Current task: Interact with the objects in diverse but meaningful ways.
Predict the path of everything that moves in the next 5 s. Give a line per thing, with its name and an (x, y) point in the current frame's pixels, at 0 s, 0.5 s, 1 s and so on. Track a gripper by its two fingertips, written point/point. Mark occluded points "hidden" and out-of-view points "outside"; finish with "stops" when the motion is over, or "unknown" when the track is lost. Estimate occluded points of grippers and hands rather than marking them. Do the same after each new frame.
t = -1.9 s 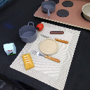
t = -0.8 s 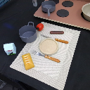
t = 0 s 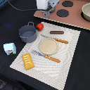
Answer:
brown sausage: (57, 32) (57, 32) (57, 32) (57, 32) (57, 32) (57, 32) (57, 32) (57, 31) (57, 31) (60, 30) (57, 31)
gripper: (46, 14)/(52, 8) (52, 20)/(57, 13) (54, 25)/(58, 18) (55, 28)/(56, 21) (55, 30)/(56, 23) (55, 32)/(55, 25) (55, 34)/(55, 26) (55, 32)/(55, 27) (56, 31)/(56, 30) (60, 31)/(60, 29) (61, 26)/(62, 24)

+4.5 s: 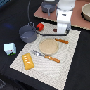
brown sausage: (60, 30) (57, 31) (54, 31) (46, 34) (35, 41) (32, 43) (33, 45) (34, 47) (35, 53) (37, 57) (39, 62)
gripper: (59, 31)/(60, 29) (61, 26)/(62, 25) (54, 26)/(55, 24) (42, 33)/(44, 31) (31, 40)/(33, 38) (28, 42)/(30, 40) (28, 43)/(30, 41) (30, 46)/(32, 44) (31, 52)/(33, 50) (33, 57)/(35, 55) (35, 61)/(37, 59)

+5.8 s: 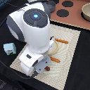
gripper: (38, 65)/(43, 60) (38, 68)/(48, 57) (31, 63)/(44, 51) (27, 57)/(40, 46) (23, 57)/(36, 46) (18, 59)/(31, 49) (19, 61)/(32, 52) (20, 62)/(32, 53) (22, 64)/(33, 55) (23, 65)/(34, 56) (23, 65)/(34, 56)

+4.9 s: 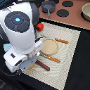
yellow bread with white drizzle: (28, 61) (28, 61) (30, 59) (33, 55) (35, 52) (43, 46) (52, 41) (52, 43) (51, 45) stops
gripper: (23, 65)/(34, 56) (23, 65)/(34, 56) (25, 64)/(32, 58) (22, 66)/(30, 60) (20, 62)/(31, 57) (39, 48)/(48, 43) (50, 42)/(57, 37) (50, 45)/(56, 40) (49, 48)/(55, 43) (50, 47)/(56, 41) (51, 46)/(58, 38)

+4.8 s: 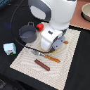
gripper: (50, 47)/(58, 39) (52, 42)/(60, 34) (48, 34)/(56, 26) (43, 30)/(50, 22) (38, 24)/(46, 18) (38, 17)/(47, 12) (39, 14)/(47, 9) (38, 11)/(47, 7) (37, 11)/(46, 7) (35, 10)/(47, 9) (35, 10)/(46, 12)

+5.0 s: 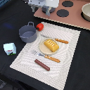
red tomato: (40, 27) (40, 27) (40, 27) (40, 27) (40, 27) (40, 27) (39, 27) (40, 25) (42, 17) (44, 13) (45, 12)
gripper: (35, 10)/(46, 12) (35, 13)/(46, 16) (36, 16)/(46, 20) (36, 21)/(46, 24) (35, 24)/(45, 27) (35, 25)/(44, 29) (37, 26)/(43, 28) (38, 25)/(44, 27) (39, 16)/(46, 18) (42, 12)/(49, 13) (41, 12)/(49, 11)

